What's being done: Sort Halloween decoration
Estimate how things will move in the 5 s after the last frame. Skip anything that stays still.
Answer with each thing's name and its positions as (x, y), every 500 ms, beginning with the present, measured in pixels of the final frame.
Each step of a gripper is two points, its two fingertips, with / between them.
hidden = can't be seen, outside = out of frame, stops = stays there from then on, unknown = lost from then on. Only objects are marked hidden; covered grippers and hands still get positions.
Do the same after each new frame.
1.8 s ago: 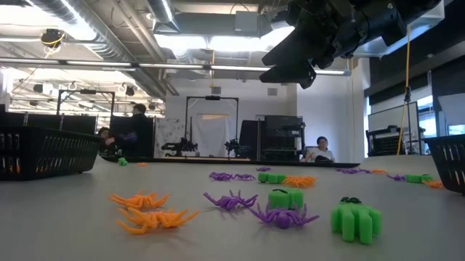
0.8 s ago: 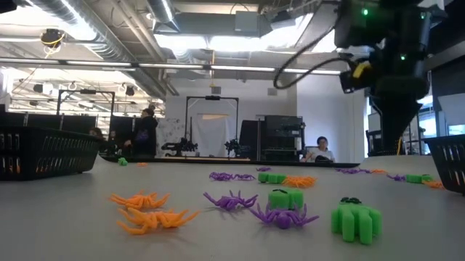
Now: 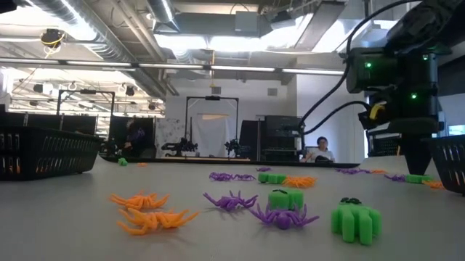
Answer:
robot's left gripper: outside outside outside outside outside outside outside outside outside (173, 14)/(177, 11) (273, 56)/(275, 48)
robot's right gripper: (419, 187)/(421, 182) (403, 167)/(407, 164) (419, 186)/(423, 182) (397, 166)/(403, 164) (393, 175)/(400, 175) (401, 182)/(404, 182) (355, 153)/(355, 154) (296, 69)/(296, 71) (284, 56)/(284, 57) (280, 50)/(280, 51) (280, 51)/(280, 52)

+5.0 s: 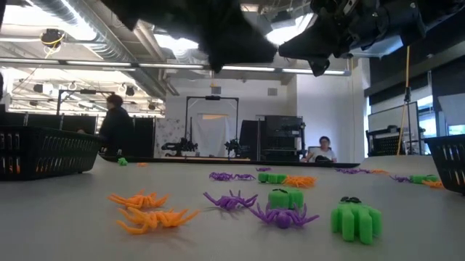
robot's left gripper: (273, 56)/(275, 48) (281, 33)/(284, 26) (273, 52)/(277, 46) (275, 46)/(279, 39) (274, 48)/(279, 41) (274, 50)/(274, 50) (271, 50)/(271, 50) (264, 57)/(264, 57) (253, 79)/(253, 79) (252, 125)/(254, 124) (268, 152)/(273, 153)
robot's right gripper: (280, 51)/(280, 52) (282, 55)/(281, 56) (277, 40)/(277, 41) (270, 37)/(270, 38) (269, 37)/(269, 38) (269, 37)/(269, 38) (271, 35)/(270, 36) (272, 30)/(269, 41) (273, 29)/(269, 41) (283, 19)/(280, 30) (294, 35)/(292, 44)

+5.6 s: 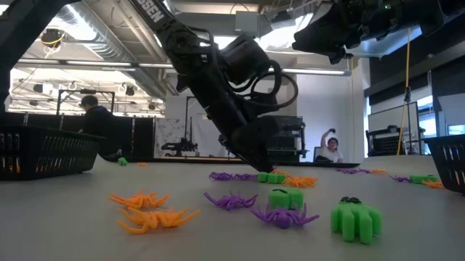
purple toy spider: hidden hidden hidden hidden hidden hidden (224, 105) (81, 30) hidden hidden hidden
robot's left gripper: (263, 176)/(267, 178) (263, 169)/(263, 169) (270, 157)/(273, 158) (272, 160)/(277, 162) (270, 173)/(273, 174) (269, 165)/(269, 165) (237, 108)/(237, 108) (2, 12)/(2, 12) outside (73, 11)/outside (146, 79)/(133, 66)

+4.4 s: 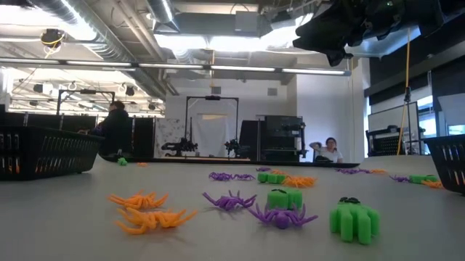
orange toy spider: (138, 201) (138, 201) (138, 201) (140, 195) (129, 157) (108, 100) hidden hidden hidden hidden hidden
orange toy spider: (155, 220) (155, 220) (155, 220) (162, 219) (166, 218) (166, 218) (166, 218) (166, 218) (166, 218) (169, 214) (175, 204)
robot's left gripper: (31, 8)/outside (146, 61)/(134, 44) (165, 138)/(141, 132) (155, 218)/(126, 233) (148, 221)/(146, 223) (107, 110)/(107, 110) (58, 118)/(58, 118) (103, 85)/(96, 77) (198, 69)/(178, 58) (205, 189)/(156, 204) (180, 224)/(156, 239)
robot's right gripper: (296, 33)/(294, 44) (297, 37)/(295, 47) (298, 39)/(295, 49) (296, 45)/(294, 54) stops

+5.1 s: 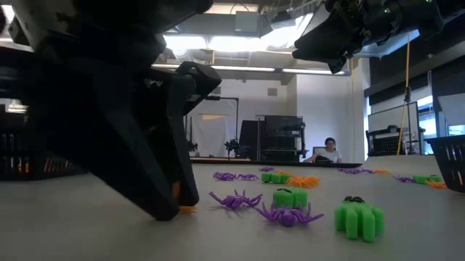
orange toy spider: (177, 202) (155, 104) hidden hidden hidden hidden hidden hidden hidden hidden hidden
robot's left gripper: (179, 222)/(164, 232) (160, 107)/(160, 107) (96, 79)/(96, 79) (83, 111)/(81, 109) (112, 82)/(115, 80) (119, 116)/(122, 117) (129, 137)/(135, 138) (125, 155)/(130, 156) (124, 156)/(130, 156) (123, 165)/(129, 165) (126, 161)/(127, 161)
robot's right gripper: (295, 46)/(293, 55) (296, 47)/(294, 57) (296, 47)/(294, 56) (296, 47)/(294, 57) (291, 57)/(291, 65) (283, 63)/(284, 70) (283, 60)/(283, 67) stops

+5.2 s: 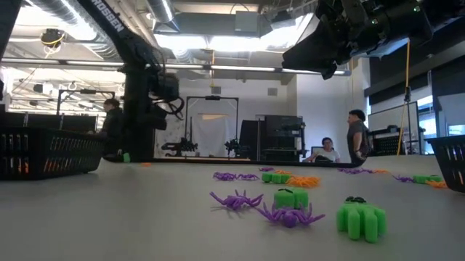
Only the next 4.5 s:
green toy spider: (127, 157) (138, 161) (148, 164) (148, 164) (150, 161) (169, 134) (192, 101) (216, 67) (216, 75) (216, 73)
orange toy spider: (146, 165) (157, 165) (167, 165) stops
robot's left gripper: (132, 155)/(132, 155) (179, 116)/(179, 116) (153, 142)/(156, 143) (141, 166)/(150, 168) (146, 165)/(146, 165) (164, 116)/(164, 116) (193, 71)/(193, 71) (209, 76)/(209, 76) (212, 82)/(212, 82) (210, 81)/(210, 81)
robot's right gripper: (283, 58)/(282, 66) (284, 59)/(283, 67) (284, 58)/(283, 66) (284, 57)/(283, 65) (284, 57)/(283, 65) (284, 55)/(282, 64) (256, 50)/(256, 61) (222, 57)/(224, 67) (215, 72)/(220, 80) (216, 80)/(221, 86)

